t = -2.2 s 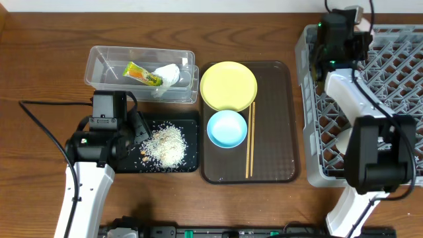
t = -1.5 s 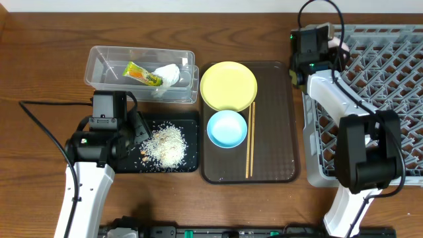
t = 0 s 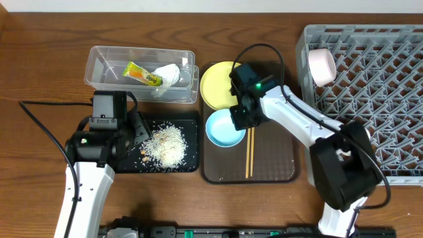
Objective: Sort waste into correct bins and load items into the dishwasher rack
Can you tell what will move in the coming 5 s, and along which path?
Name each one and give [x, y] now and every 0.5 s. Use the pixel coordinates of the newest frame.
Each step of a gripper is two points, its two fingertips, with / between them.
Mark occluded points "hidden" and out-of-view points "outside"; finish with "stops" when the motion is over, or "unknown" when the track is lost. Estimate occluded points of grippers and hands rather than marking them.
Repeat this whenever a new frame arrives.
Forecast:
light blue bowl: [225, 128] hidden hidden [393, 44] [379, 54] [365, 64] [357, 70] stops
wooden chopstick: [252, 139] [252, 139] [252, 139] [252, 139] [252, 139] [252, 139] [252, 139] [252, 139] [253, 139] [256, 139] [266, 138]
right gripper: [239, 122]/[247, 119] [326, 73]/[335, 72] [399, 34]/[408, 35] [391, 46]/[400, 48] [351, 63]/[364, 62] [310, 79]/[327, 77] [271, 109]/[289, 106] [250, 140]/[263, 137] [251, 143]/[261, 140] [252, 142]/[261, 140] [263, 140]/[269, 138]

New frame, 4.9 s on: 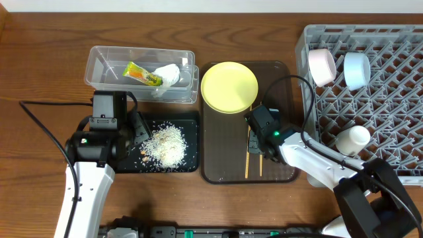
wooden chopstick: [261, 139] [288, 132] [327, 114] [322, 128] stops
wooden chopstick: [249, 141] [249, 141] [249, 141] [249, 141] [249, 141] [254, 141] [277, 133] [313, 119] [326, 117] [323, 122] [321, 124]
right gripper: [258, 142]/[264, 140] [284, 132]/[291, 131] [323, 111]/[331, 111] [305, 111]/[318, 111] [258, 122]/[269, 120] [254, 132]/[262, 131] [274, 127]/[281, 126] [311, 111]/[318, 111] [303, 100]/[310, 101] [266, 94]/[272, 95] [256, 93]/[261, 95]

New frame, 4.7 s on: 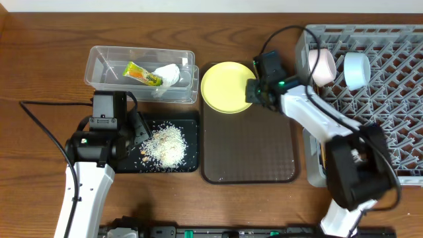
yellow plate: [229, 87] [239, 94] [291, 81] [362, 85] [354, 95] [349, 102] stops
left gripper: [147, 134]/[114, 142] [147, 134]/[114, 142] [147, 134]/[114, 142] [147, 134]/[114, 142] [149, 133]/[112, 142] [154, 130]/[108, 138] [156, 135]/[100, 138] [148, 149]/[90, 150] [145, 154]/[85, 156] stops
right gripper: [251, 91]/[256, 93] [259, 94]/[264, 96] [312, 85]/[318, 88] [370, 89]/[377, 91] [356, 89]/[365, 91] [332, 92]/[360, 93] [312, 106]/[365, 106] [314, 131]/[369, 132] [316, 157]/[373, 159] [317, 149]/[366, 146] [308, 138]/[349, 134]

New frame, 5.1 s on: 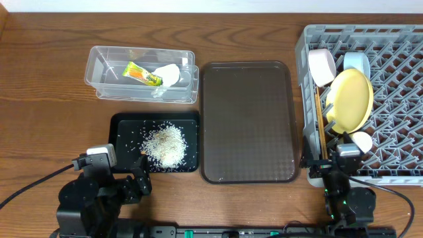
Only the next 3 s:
left gripper: [143, 156]/[83, 159] [143, 156]/[83, 159] [143, 153]/[84, 158] [145, 145]/[92, 152] [152, 132]/[110, 138] stops

